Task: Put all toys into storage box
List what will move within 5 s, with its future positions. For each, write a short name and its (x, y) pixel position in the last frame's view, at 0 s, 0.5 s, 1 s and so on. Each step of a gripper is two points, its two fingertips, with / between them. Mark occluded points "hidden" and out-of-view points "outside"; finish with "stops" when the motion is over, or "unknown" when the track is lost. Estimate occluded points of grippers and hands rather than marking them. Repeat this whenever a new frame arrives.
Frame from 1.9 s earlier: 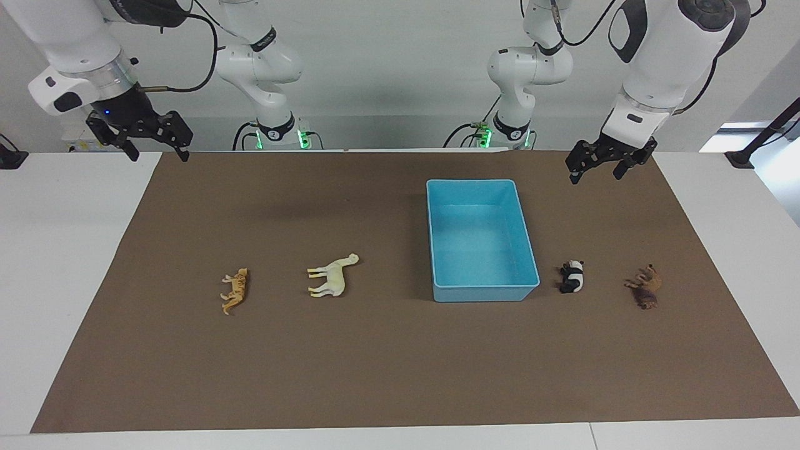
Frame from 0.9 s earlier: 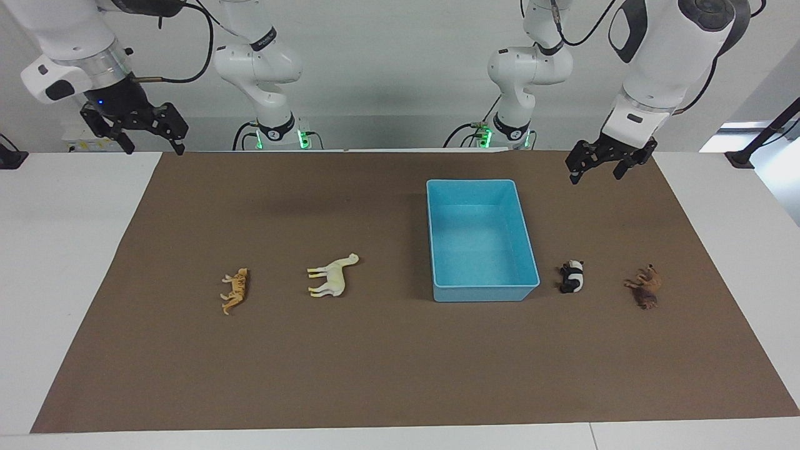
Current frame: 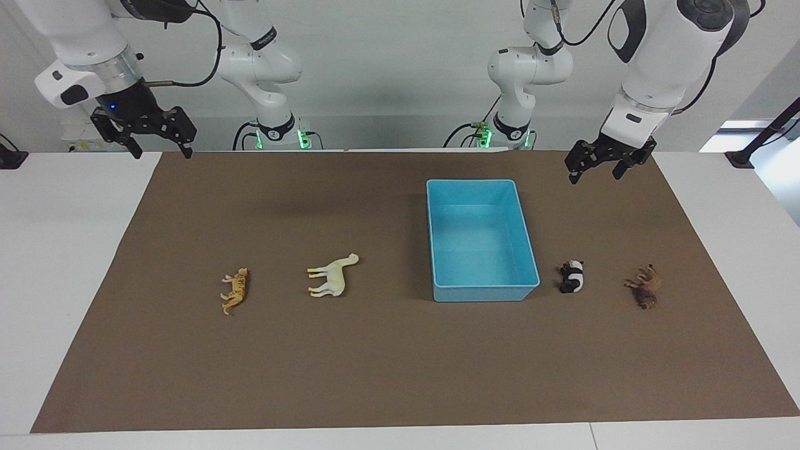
orange toy tiger: (235, 290) (235, 290) (235, 290) (235, 290) (235, 290) (234, 291) (230, 293) (220, 295) (199, 274) (212, 254) (373, 200)
toy panda: (571, 276) (571, 276) (571, 276) (571, 276) (571, 276) (571, 277) (579, 275) (546, 258) (500, 249) (492, 260) (492, 261)
robot's left gripper: (576, 180)/(616, 175) (572, 180)/(612, 175) (579, 216)/(619, 214) (575, 272)/(612, 273) (560, 282)/(596, 286) (554, 282)/(589, 286) (566, 284)/(586, 286) (564, 260)/(586, 260) (482, 252)/(504, 252) (519, 248)/(557, 247) (624, 261)/(665, 263)
robot's right gripper: (141, 154)/(188, 154) (163, 195)/(205, 195) (189, 249)/(227, 249) (209, 272)/(247, 269) (214, 286)/(251, 281) (217, 290)/(253, 285) (229, 292)/(243, 290) (224, 294)/(237, 293) (200, 267)/(216, 265) (214, 248)/(230, 247) (382, 196)/(397, 198)

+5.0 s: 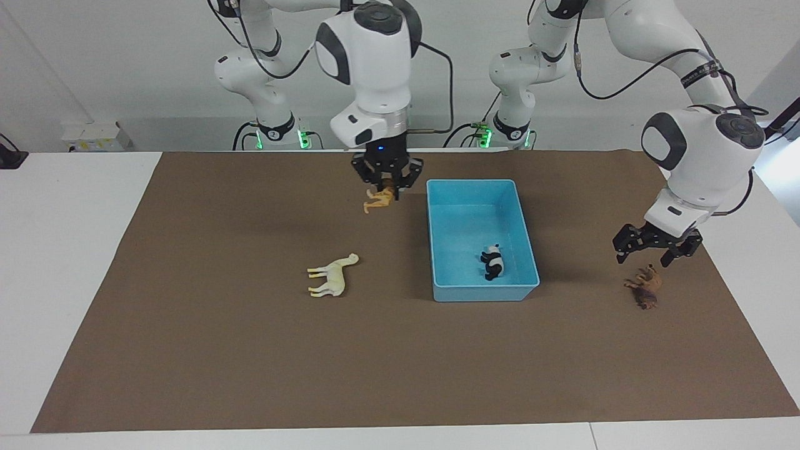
orange toy tiger: (380, 198) (455, 207) (457, 230) stops
cream toy horse: (332, 275) (332, 275) (332, 275) (332, 275) (332, 275) (332, 276) (332, 277) (332, 279) (331, 272) (378, 217) (445, 214)
brown toy lion: (645, 288) (645, 288) (645, 288) (647, 289) (647, 289) (630, 259) (537, 234) (473, 246) (464, 246) stops
robot's left gripper: (626, 262)/(666, 264) (647, 283)/(683, 282) (645, 294)/(682, 293) (633, 303)/(667, 302) (641, 305)/(656, 305) (638, 288)/(653, 286) (537, 253)/(550, 247) (474, 254)/(494, 243) (497, 220)/(528, 206) (565, 201)/(601, 191) (583, 162)/(624, 161)
robot's right gripper: (388, 195)/(402, 197) (459, 212)/(471, 214) (450, 203)/(478, 212) (382, 215)/(421, 226) (321, 257)/(359, 265) (305, 270)/(340, 275) (311, 279)/(345, 282) (322, 287)/(346, 288) (325, 281)/(343, 282) (367, 219)/(389, 221) (448, 211)/(468, 213)

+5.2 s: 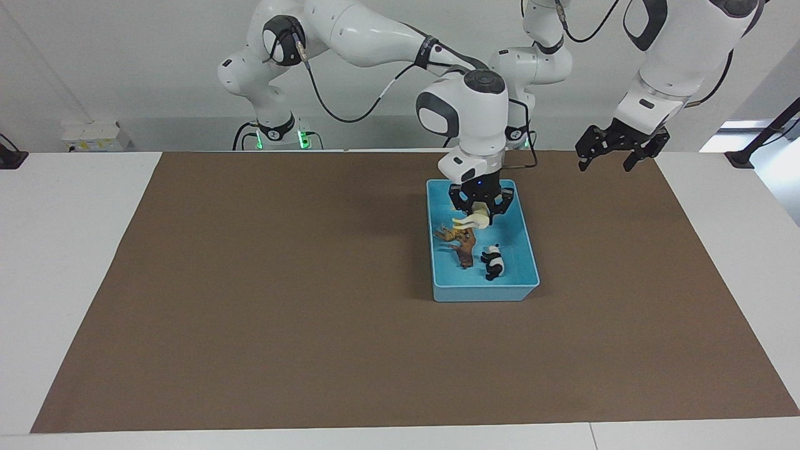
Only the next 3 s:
cream toy horse: (475, 216) (481, 240) stops
robot's right gripper: (469, 220)/(488, 222) (467, 216)/(496, 219) (438, 207)/(478, 214) (258, 234)/(307, 235) (126, 238)/(176, 236) (133, 190)/(181, 187) (141, 146)/(187, 144)

